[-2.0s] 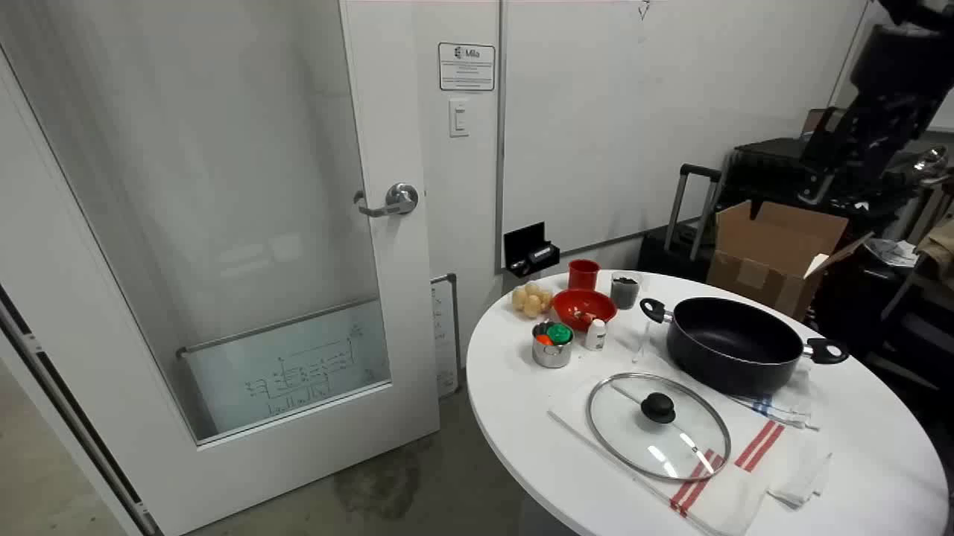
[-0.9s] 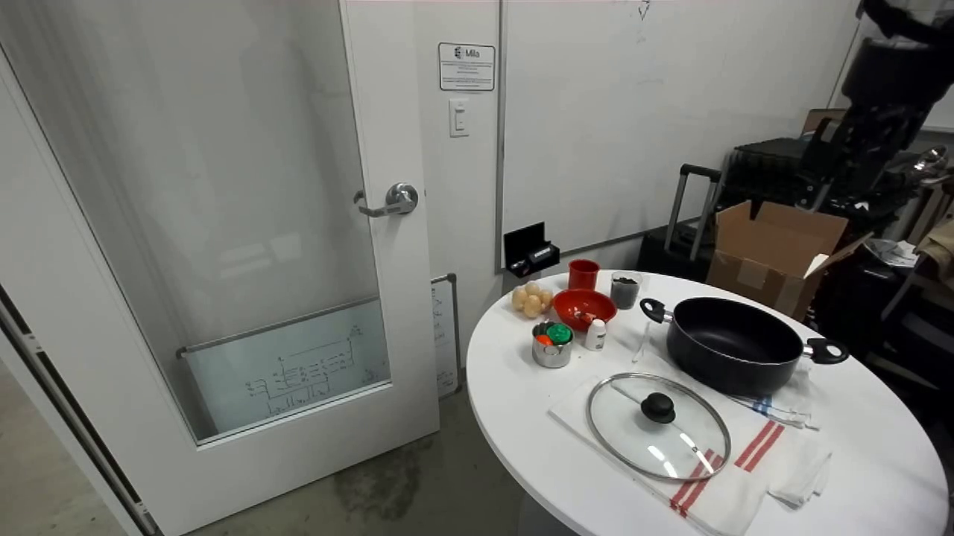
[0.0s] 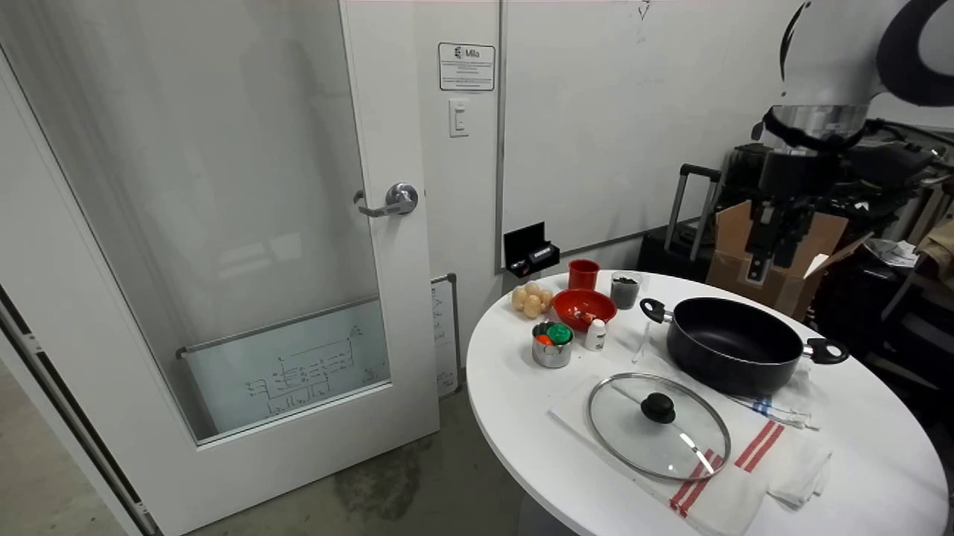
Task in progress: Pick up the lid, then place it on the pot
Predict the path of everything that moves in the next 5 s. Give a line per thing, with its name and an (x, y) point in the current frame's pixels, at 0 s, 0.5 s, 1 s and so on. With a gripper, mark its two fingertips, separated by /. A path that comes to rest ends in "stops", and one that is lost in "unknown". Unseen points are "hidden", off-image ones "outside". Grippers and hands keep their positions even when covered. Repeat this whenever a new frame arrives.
glass lid with black knob: (659, 426) (659, 426) (659, 426) (659, 426) (659, 426) (659, 426) (659, 426) (658, 425) (656, 412) (657, 384) (657, 356)
gripper: (778, 266)/(753, 281) (742, 304)/(720, 321) (712, 337)/(692, 355) (693, 364)/(673, 383) (684, 383)/(665, 403) (676, 393)/(657, 414) (671, 397)/(652, 417) (664, 400)/(653, 412) (660, 398)/(650, 408) (649, 374)/(638, 384) (656, 340)/(646, 349)

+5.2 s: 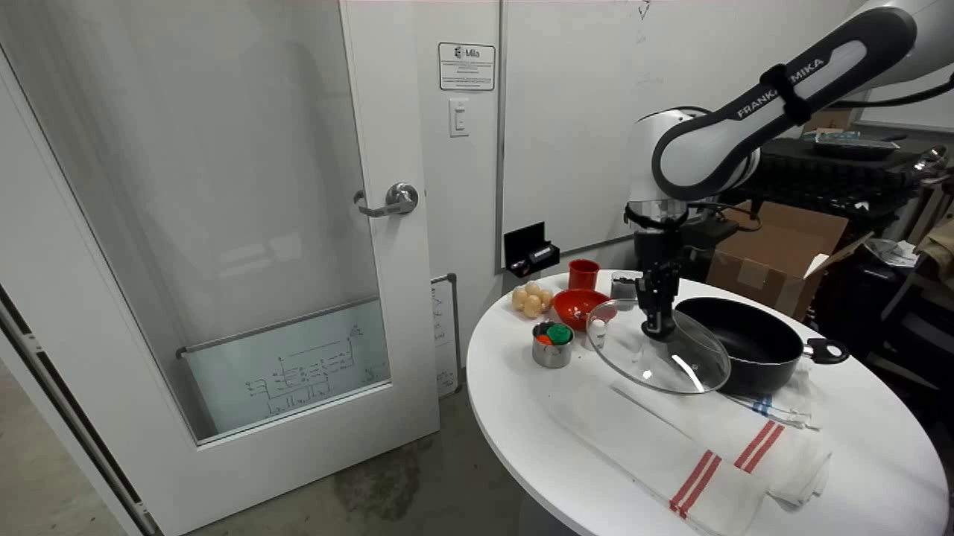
glass lid with black knob: (657, 345) (688, 331) (719, 316) (746, 306) (754, 316) (748, 323) (740, 322) stops
gripper: (665, 323)/(655, 331) (706, 290)/(693, 297) (741, 285)/(726, 289) (758, 287)/(740, 288) (767, 300)/(749, 301) (760, 307)/(742, 307) (752, 306)/(734, 307) (751, 310)/(733, 310) (751, 313)/(733, 314) (753, 313)/(731, 314) (759, 307)/(725, 308)

